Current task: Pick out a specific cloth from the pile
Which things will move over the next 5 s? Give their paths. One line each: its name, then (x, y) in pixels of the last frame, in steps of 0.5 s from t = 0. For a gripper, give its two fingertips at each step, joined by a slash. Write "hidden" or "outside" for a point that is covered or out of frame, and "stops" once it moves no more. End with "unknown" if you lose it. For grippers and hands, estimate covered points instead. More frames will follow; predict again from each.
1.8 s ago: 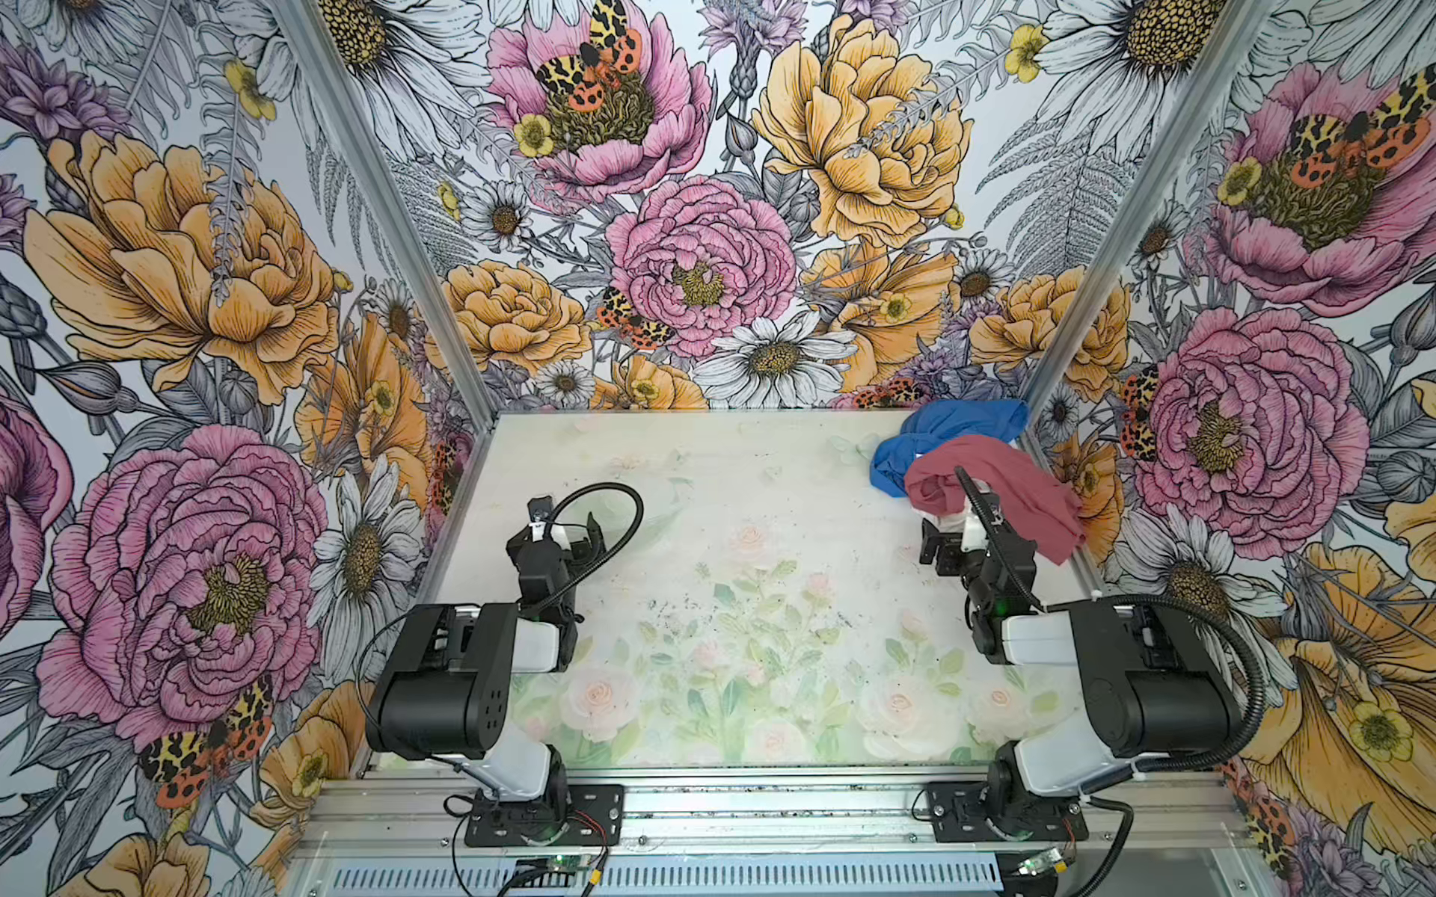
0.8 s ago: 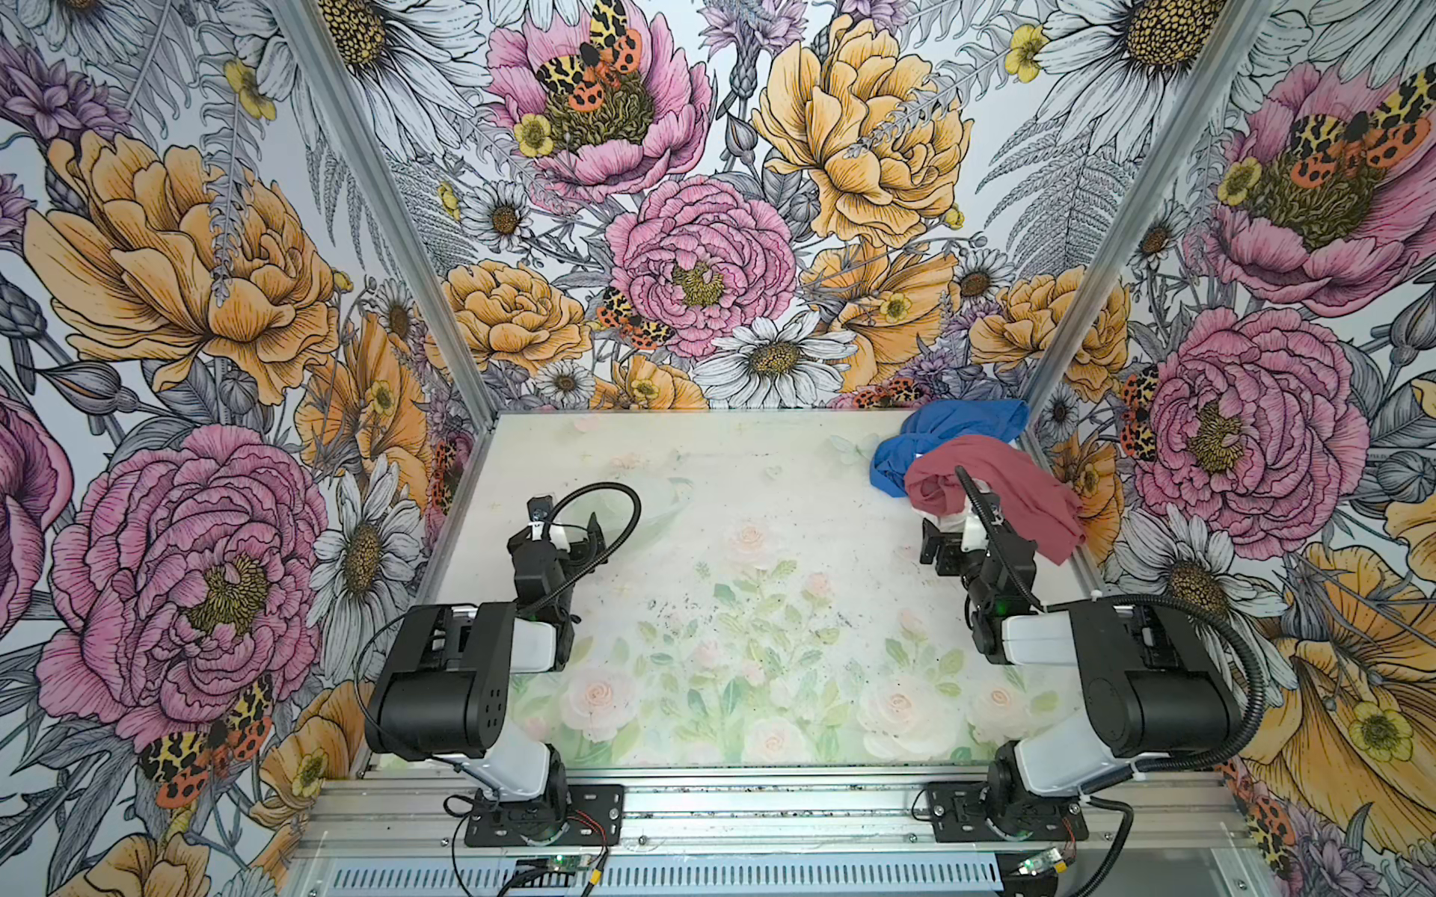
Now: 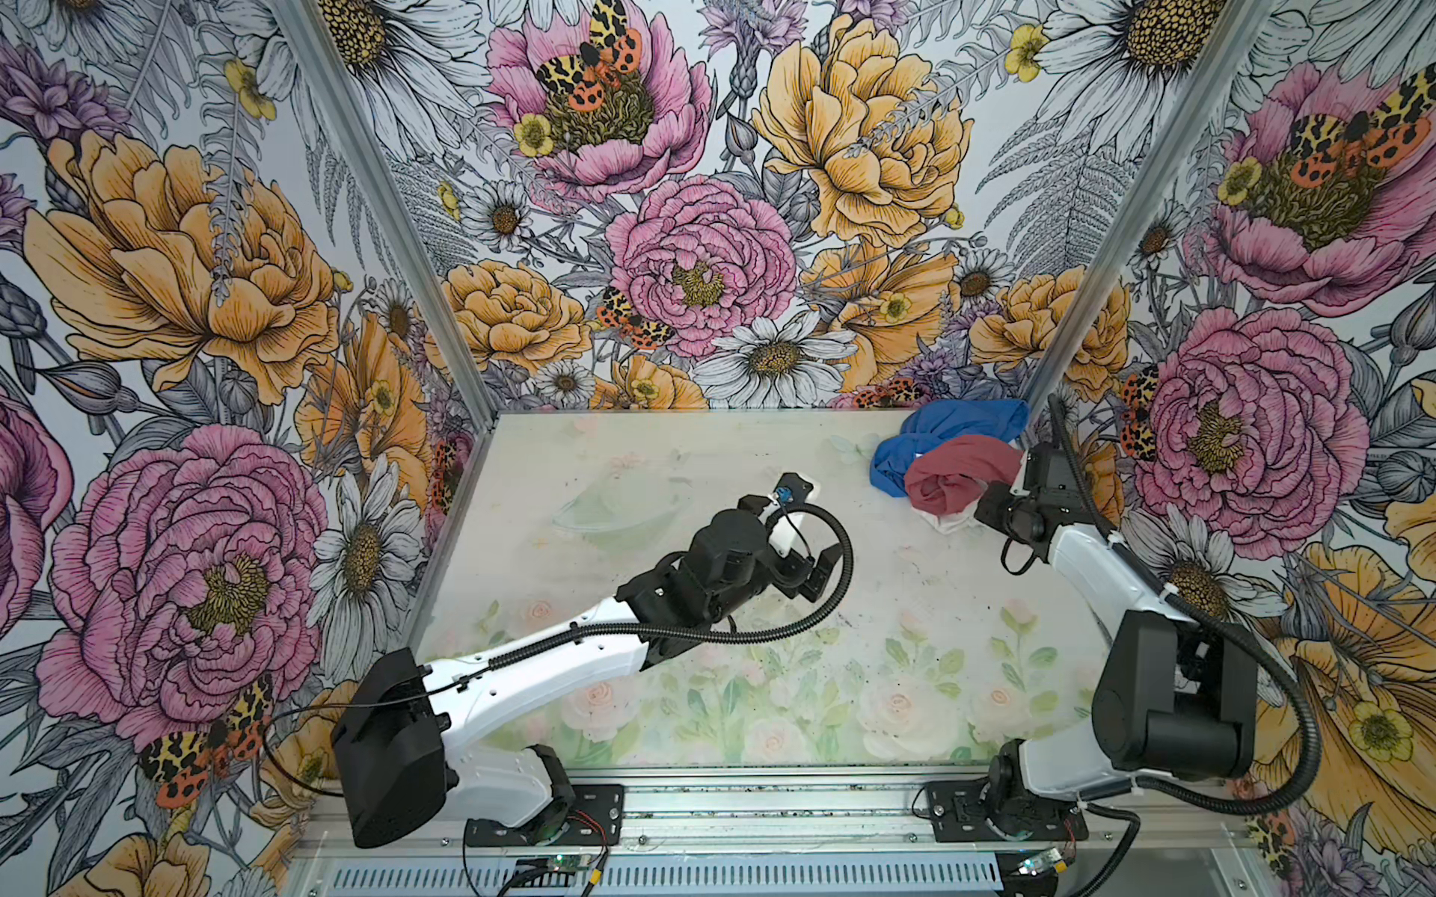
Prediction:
white cloth: (965, 509) (965, 509) (966, 506) (1021, 318) (837, 366) (706, 458) (644, 509) (644, 509) (644, 509) (644, 509) (633, 500)
left gripper: (767, 500)/(839, 549) (793, 517)/(861, 566) (812, 529)/(879, 579) (819, 535)/(885, 588) (714, 527)/(800, 550) (641, 518)/(712, 531) (599, 511)/(649, 523) (584, 499)/(631, 510) (581, 490)/(633, 497) (597, 509)/(621, 513) (592, 437)/(605, 439)
right gripper: (978, 511)/(1001, 484) (974, 509)/(994, 484) (978, 494)/(991, 479) (1062, 291)/(1069, 280) (838, 305)/(845, 297) (770, 429)/(777, 419) (774, 539)/(780, 526) (784, 582)/(789, 570) stops

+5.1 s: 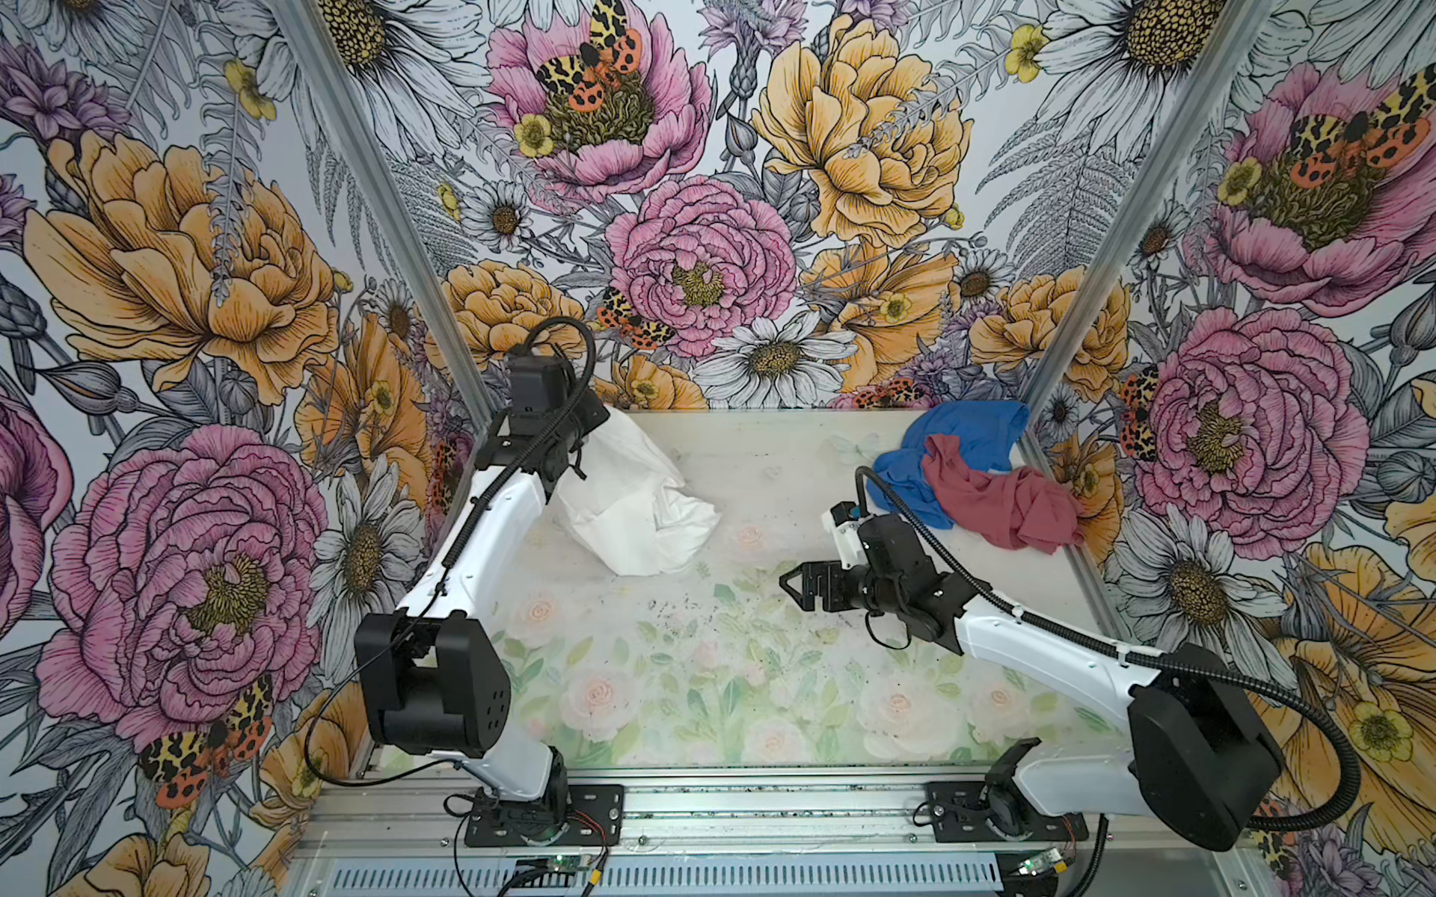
white cloth: (631, 498) (581, 401) (550, 437) (635, 435) (619, 471) (622, 475) (601, 471) (599, 471) (585, 470) (568, 469) (590, 467)
left gripper: (590, 417)/(601, 419) (518, 240)/(532, 240) (516, 303)/(530, 303) (660, 334)/(673, 332) (556, 444)/(570, 440) (550, 466)/(572, 457) (675, 496)/(702, 493) (664, 501)/(684, 495) (631, 489)/(645, 482) (592, 473)/(601, 464) (583, 462)/(592, 452)

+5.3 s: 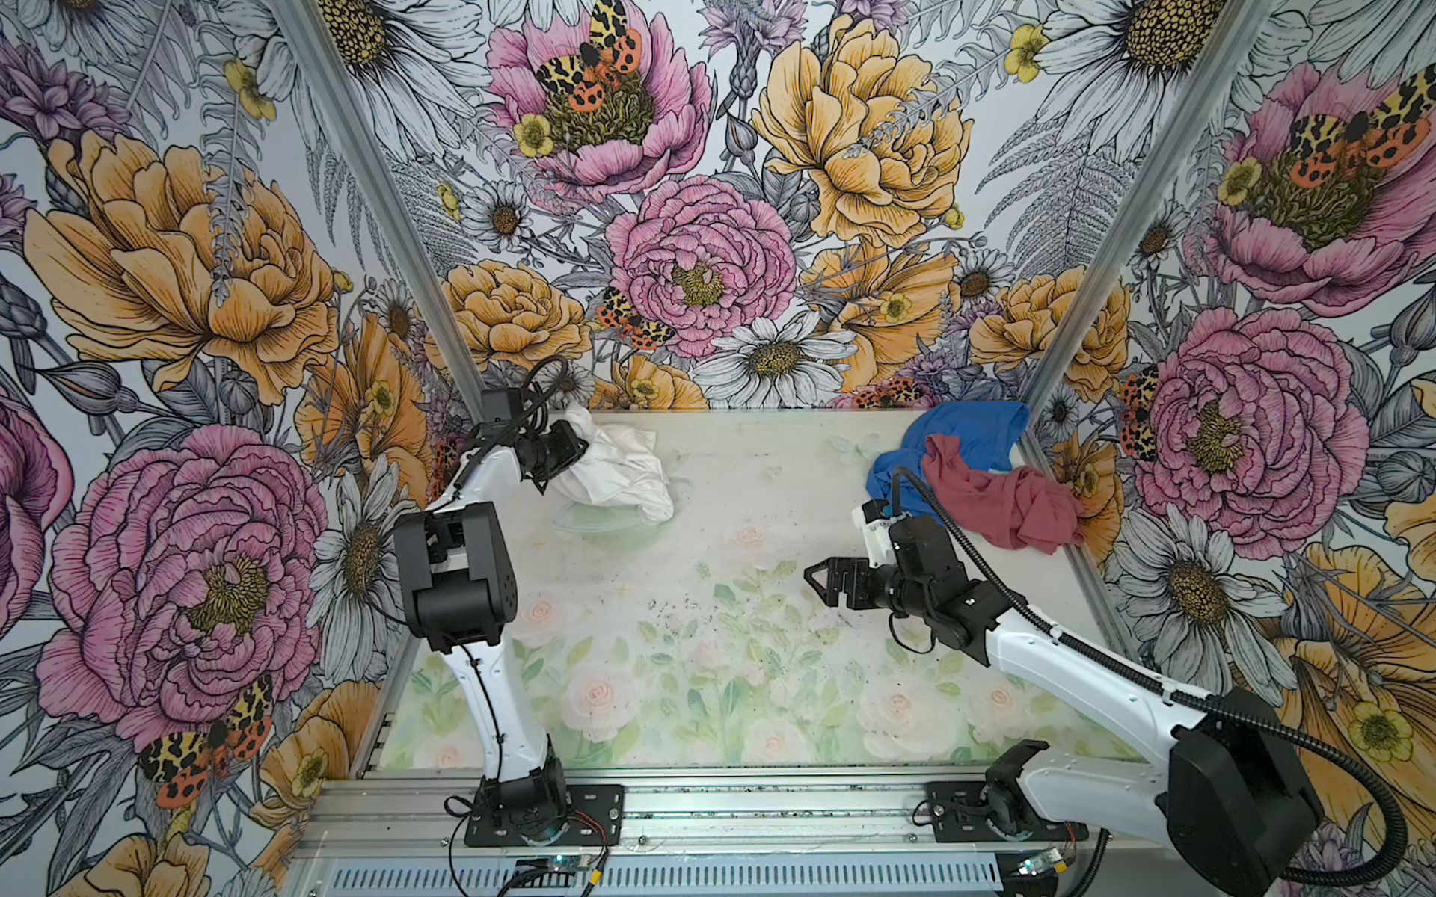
white cloth: (604, 466) (621, 477) (633, 480) (636, 476) (654, 468) (665, 463) (633, 463) (589, 463) (581, 462) stops
left gripper: (577, 455)/(586, 444) (608, 478)/(627, 471) (633, 493)/(648, 487) (627, 480)/(635, 451) (659, 471)/(665, 443) (673, 475)/(682, 456) (623, 487)/(639, 478) (580, 480)/(598, 468) (615, 476)/(626, 449) (551, 533)/(599, 504) (497, 552)/(571, 529)
right gripper: (803, 579)/(810, 567) (804, 579)/(810, 568) (805, 581)/(810, 570) (804, 581)/(810, 570) (803, 582)/(810, 571) (804, 583)/(810, 572) (805, 583)/(810, 572) (805, 583)/(811, 572) (816, 574)/(823, 562) (880, 543)/(912, 541) (942, 550)/(988, 561)

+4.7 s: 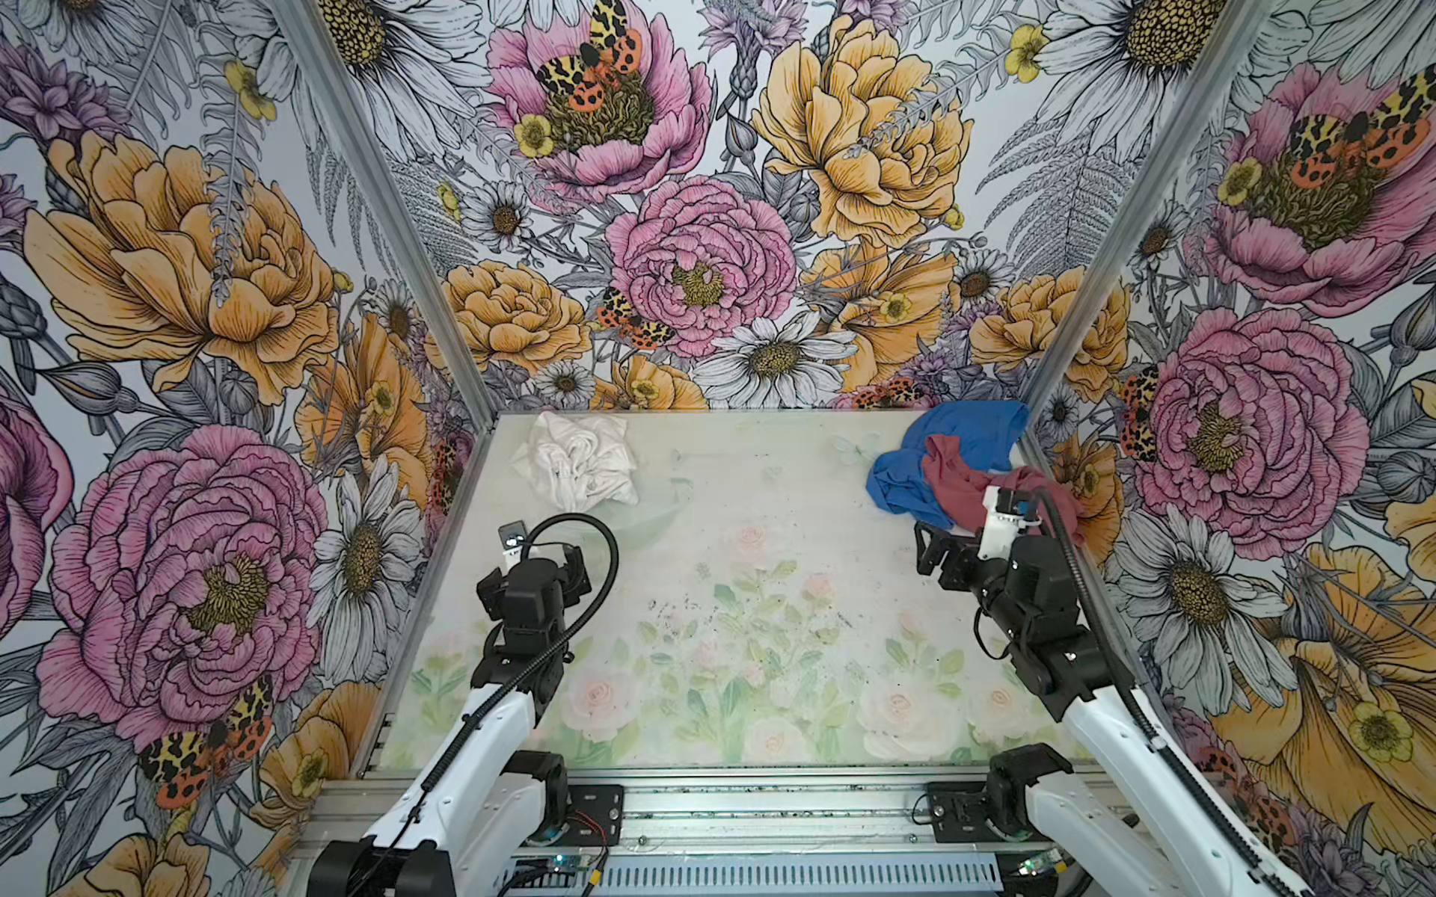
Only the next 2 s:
left gripper: (494, 570)/(572, 545) (499, 540)/(570, 519) (509, 537)/(577, 517) (522, 526)/(590, 513) (525, 523)/(592, 511)
right gripper: (918, 527)/(967, 531) (959, 566)/(1003, 580) (949, 554)/(1003, 566) (936, 533)/(994, 539) (935, 520)/(995, 523)

